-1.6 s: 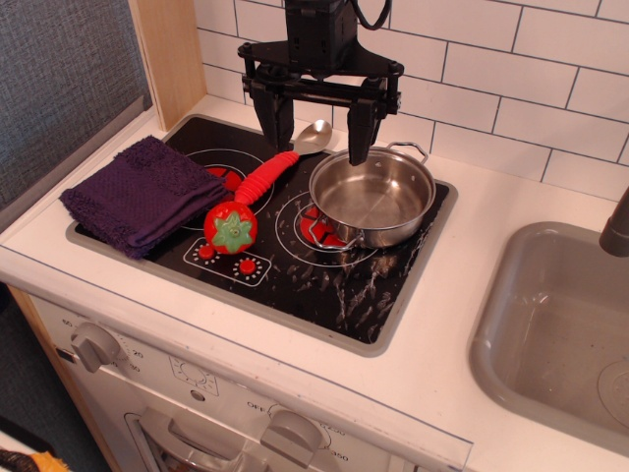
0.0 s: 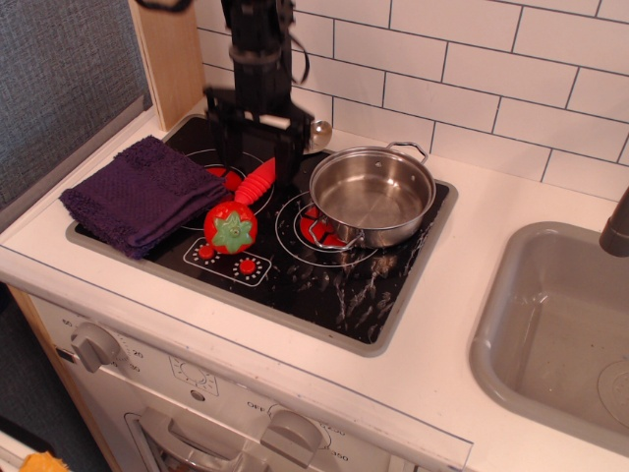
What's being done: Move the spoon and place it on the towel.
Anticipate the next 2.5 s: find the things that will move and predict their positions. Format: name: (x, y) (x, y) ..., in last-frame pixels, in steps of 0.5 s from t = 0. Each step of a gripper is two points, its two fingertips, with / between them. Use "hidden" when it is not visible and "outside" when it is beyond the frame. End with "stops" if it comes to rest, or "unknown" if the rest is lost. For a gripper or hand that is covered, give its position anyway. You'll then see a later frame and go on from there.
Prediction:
red-handled spoon: (283, 161) (276, 157) (257, 143) (215, 130) (123, 168) (140, 173)
black robot gripper: (229, 166)/(285, 184) (239, 171)/(281, 183) (234, 160)/(265, 167) (190, 146)/(224, 153) (94, 181)/(128, 192) (110, 184)/(142, 196)

